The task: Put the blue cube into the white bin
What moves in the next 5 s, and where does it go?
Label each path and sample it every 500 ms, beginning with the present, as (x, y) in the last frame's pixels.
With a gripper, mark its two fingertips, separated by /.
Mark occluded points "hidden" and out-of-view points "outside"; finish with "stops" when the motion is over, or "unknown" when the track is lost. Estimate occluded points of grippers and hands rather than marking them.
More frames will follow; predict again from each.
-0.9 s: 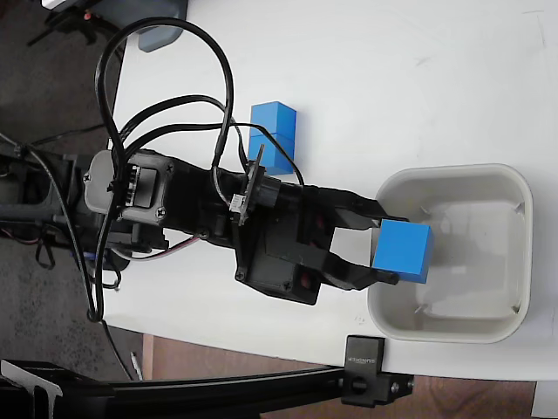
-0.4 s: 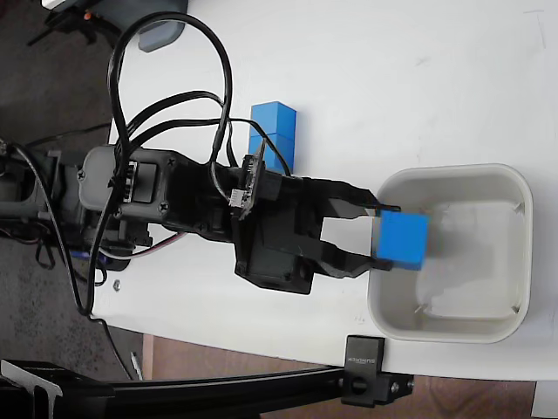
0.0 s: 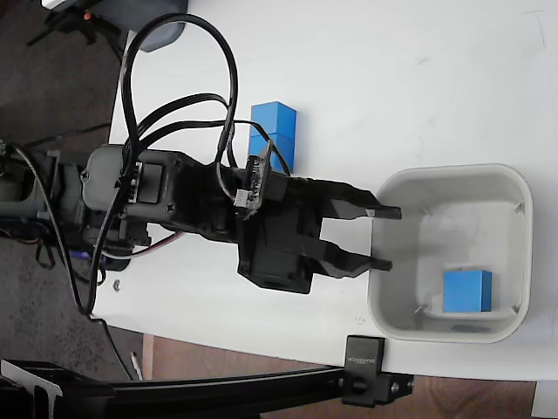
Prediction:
blue cube: (271, 155) (271, 155) (271, 155) (271, 155) (272, 155) (274, 155) (275, 154) (278, 162) (311, 189) (371, 217) (493, 272)
black gripper: (400, 213)/(391, 265) (306, 199)/(279, 271) (237, 161)/(228, 202) (194, 164)/(193, 172) (233, 152)/(238, 149) (262, 155)/(269, 153) (276, 156)/(284, 156) (278, 165)/(284, 167) (305, 181)/(306, 207) (364, 199)/(357, 249) (325, 198)/(295, 268)

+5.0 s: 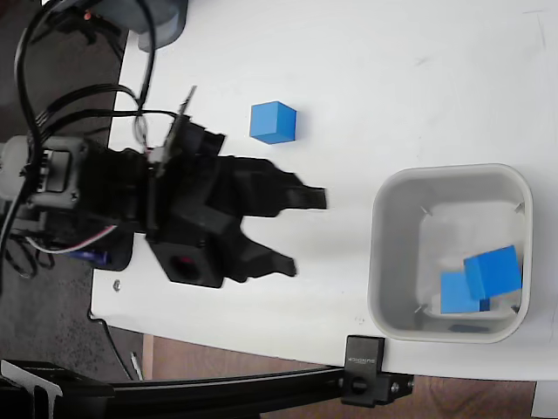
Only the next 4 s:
blue cube: (493, 272) (495, 258) stops
black gripper: (325, 198)/(295, 268) (207, 189)/(184, 243) (209, 198)/(187, 251) (211, 196)/(192, 249) (211, 196)/(192, 249) (212, 189)/(194, 242) stops

